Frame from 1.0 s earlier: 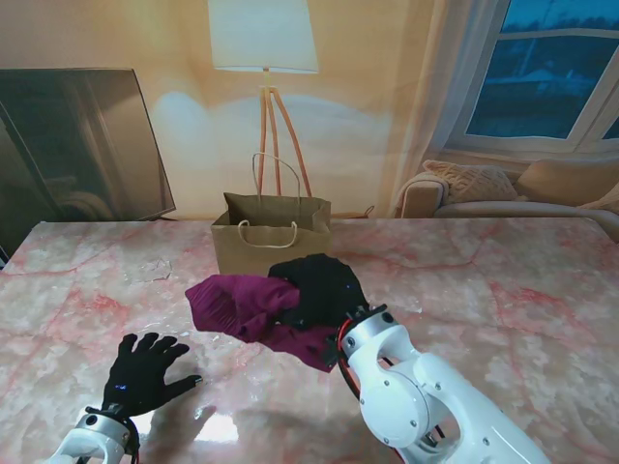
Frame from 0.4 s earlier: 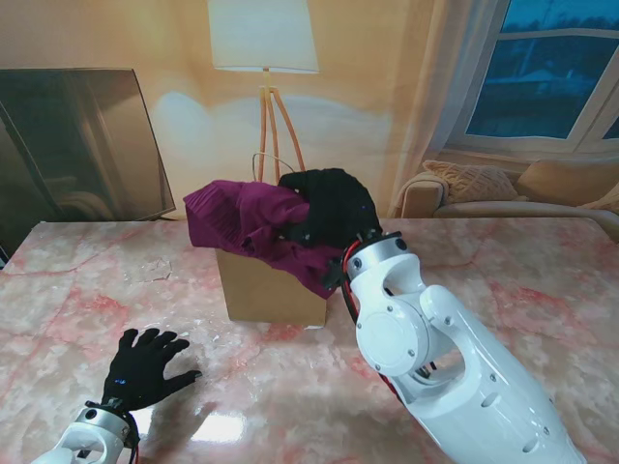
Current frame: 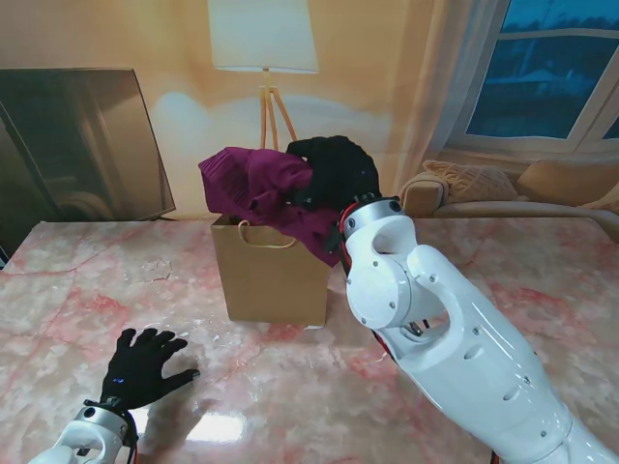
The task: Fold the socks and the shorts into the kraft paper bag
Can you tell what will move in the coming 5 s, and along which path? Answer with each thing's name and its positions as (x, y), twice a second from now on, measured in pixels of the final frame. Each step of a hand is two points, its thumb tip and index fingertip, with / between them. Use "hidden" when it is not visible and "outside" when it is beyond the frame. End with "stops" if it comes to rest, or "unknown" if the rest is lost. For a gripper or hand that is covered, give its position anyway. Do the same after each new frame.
purple knit garment: (276, 198) (281, 195) (285, 194) (287, 197) (288, 199) (281, 202) (293, 217) (290, 226) (279, 235) (274, 239) (274, 239)
left black-gloved robot hand: (198, 372)/(186, 342) (198, 374)/(186, 344) (198, 376)/(187, 346) (198, 376)/(188, 348) (198, 376)/(188, 349) (197, 377)/(188, 350) (197, 378)/(188, 353) (197, 379)/(188, 354) (199, 378)/(190, 352) (206, 369)/(197, 339) (222, 357)/(211, 321)
right black-gloved robot hand: (288, 199)/(287, 153) (290, 197)/(287, 154) (290, 196)/(285, 156) (288, 199)/(279, 160) (285, 203)/(277, 160) (277, 207)/(269, 160) (279, 222)/(263, 190) (273, 211)/(265, 179) (275, 199)/(276, 168) (314, 216)/(319, 184) (353, 268)/(358, 230)

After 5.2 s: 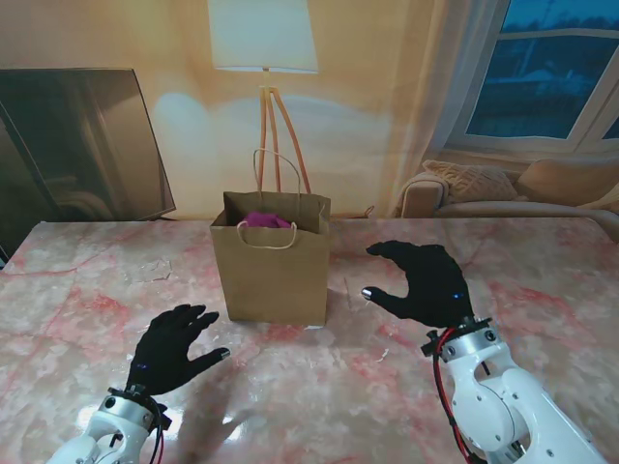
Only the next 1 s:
left black-gloved robot hand: (229, 353)/(218, 314) (243, 353)/(232, 310) (254, 357)/(243, 311)
right black-gloved robot hand: (364, 292)/(368, 250) (373, 332)/(374, 285) (375, 355)/(375, 307)

